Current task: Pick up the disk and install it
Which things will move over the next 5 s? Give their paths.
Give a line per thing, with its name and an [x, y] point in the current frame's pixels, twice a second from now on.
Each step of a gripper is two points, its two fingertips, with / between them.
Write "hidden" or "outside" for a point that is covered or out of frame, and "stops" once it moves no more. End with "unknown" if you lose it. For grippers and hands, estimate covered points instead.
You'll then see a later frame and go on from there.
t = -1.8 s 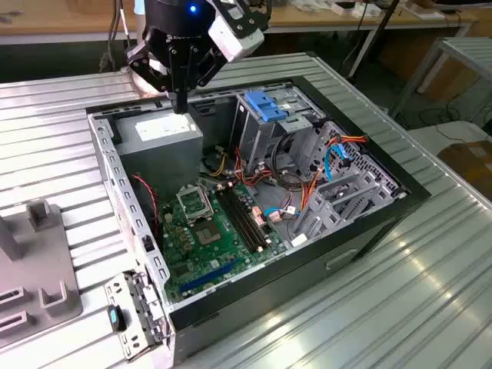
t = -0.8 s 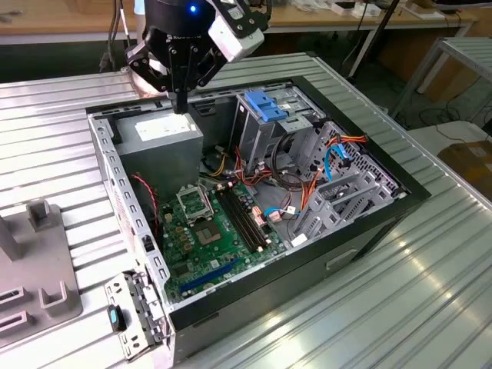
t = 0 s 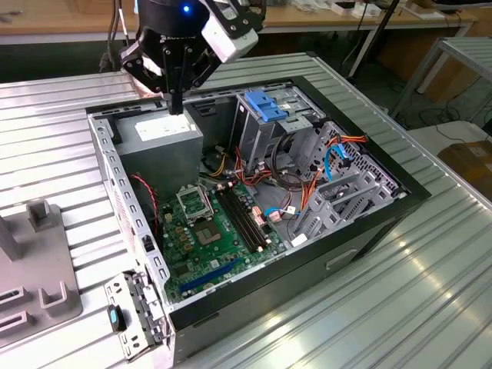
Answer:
gripper: [174, 112]/[174, 112] [162, 115]/[161, 115] [154, 116]/[154, 117] [140, 120]/[139, 120] [127, 123]/[126, 123] [116, 125]/[115, 125] [109, 126]/[108, 126] [102, 128]/[101, 128] [93, 130]/[92, 130] [80, 132]/[80, 133] [70, 134]/[70, 135]

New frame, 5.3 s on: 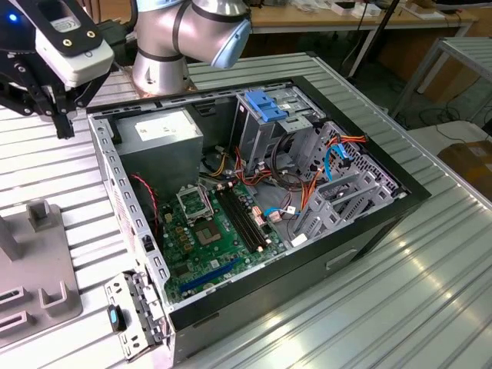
gripper: [66, 135]/[66, 135] [55, 138]/[54, 138] [38, 141]/[38, 141] [20, 145]/[19, 145] [13, 147]/[12, 147] [6, 148]/[5, 148] outside outside outside outside outside

